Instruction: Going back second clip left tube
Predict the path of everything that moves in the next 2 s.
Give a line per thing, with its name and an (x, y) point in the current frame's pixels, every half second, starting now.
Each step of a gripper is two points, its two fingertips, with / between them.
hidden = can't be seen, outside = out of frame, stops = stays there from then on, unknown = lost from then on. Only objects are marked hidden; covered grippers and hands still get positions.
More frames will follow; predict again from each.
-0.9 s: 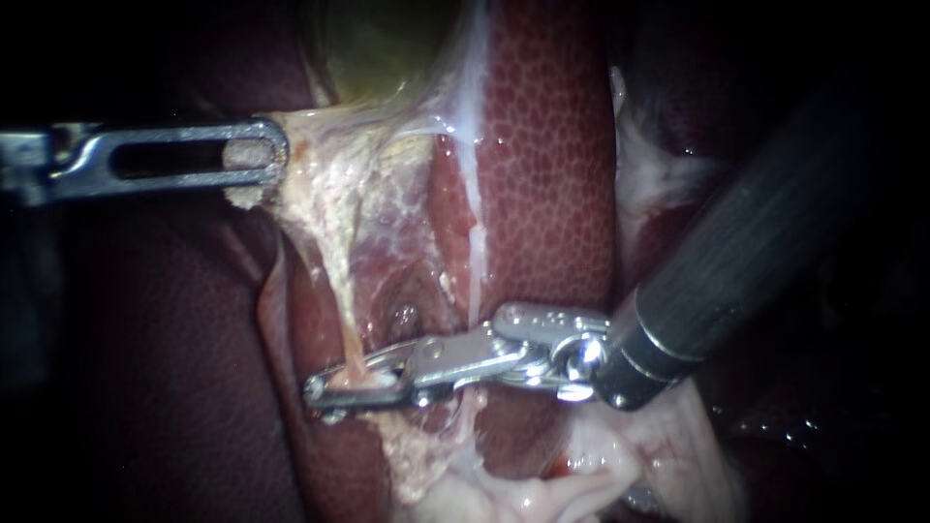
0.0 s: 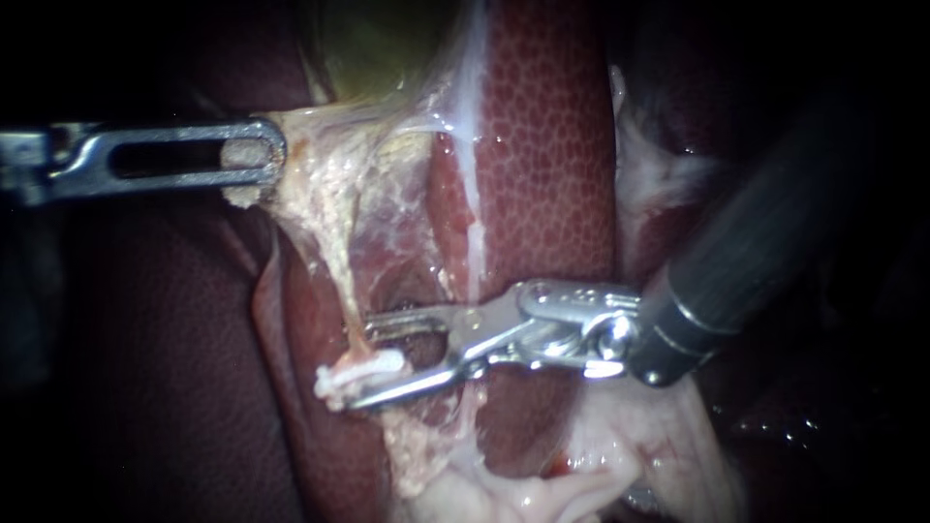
pale cystic duct tissue: (333, 240) (333, 240) (344, 246) (373, 261) (403, 276)
white surgical clip: (359, 373) (362, 377) (372, 381) (395, 384) (417, 388)
left gripper: (286, 150)/(279, 163) (285, 151)/(278, 164) (300, 159)/(293, 171) (339, 177)/(332, 190) (378, 196)/(371, 208)
right gripper: (346, 328)/(334, 402) (456, 277)/(457, 362) (527, 248)/(537, 338) (541, 250)/(552, 341) (555, 251)/(568, 344)

